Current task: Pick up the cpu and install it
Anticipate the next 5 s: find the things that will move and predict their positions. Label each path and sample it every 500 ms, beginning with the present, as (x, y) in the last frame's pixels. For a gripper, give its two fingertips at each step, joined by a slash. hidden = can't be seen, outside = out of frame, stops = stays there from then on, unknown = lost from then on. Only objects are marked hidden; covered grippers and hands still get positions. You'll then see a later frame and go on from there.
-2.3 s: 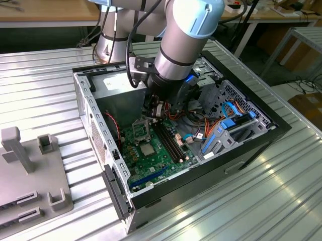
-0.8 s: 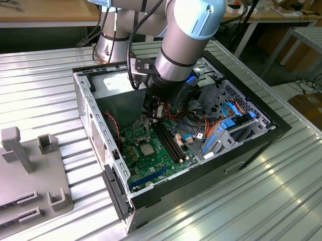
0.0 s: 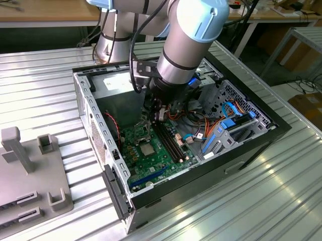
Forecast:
metal CPU socket load plate: (142, 131) (142, 132) (143, 132) (143, 132) (143, 133) (143, 133) (144, 134) (144, 134) (144, 135) (144, 137) (145, 143)
gripper: (151, 119)/(151, 119) (152, 120)/(152, 120) (152, 120)/(152, 120) (153, 121)/(153, 121) (153, 122)/(153, 122) (153, 122)/(153, 123) (154, 123)/(154, 123) (154, 124)/(154, 124) (155, 125)/(155, 125) (155, 126)/(155, 126) (156, 127)/(156, 127)

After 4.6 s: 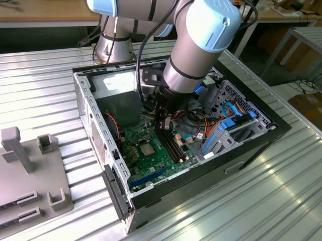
metal CPU socket load plate: (144, 137) (146, 145) (146, 149) stops
gripper: (155, 126)/(155, 126) (156, 127)/(156, 127) (156, 128)/(156, 128) (156, 128)/(156, 128) (156, 128)/(156, 128) (159, 127)/(159, 127) (160, 125)/(160, 125) (159, 123)/(159, 123) (156, 118)/(156, 118) stops

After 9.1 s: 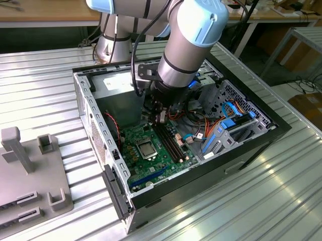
gripper: (152, 121)/(152, 121) (152, 120)/(152, 121) (152, 120)/(152, 121) (152, 121)/(152, 121) (153, 122)/(153, 122) (154, 123)/(154, 124) (155, 125)/(155, 125) stops

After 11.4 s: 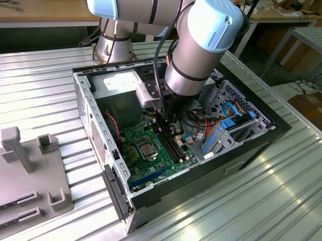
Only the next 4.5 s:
gripper: (158, 131)/(158, 131) (158, 132)/(158, 132) (157, 132)/(157, 132) (157, 133)/(157, 133) (158, 134)/(158, 135) (158, 136)/(158, 136) (158, 136)/(158, 136) (158, 138)/(158, 138) (159, 139)/(159, 139) (159, 141)/(159, 141)

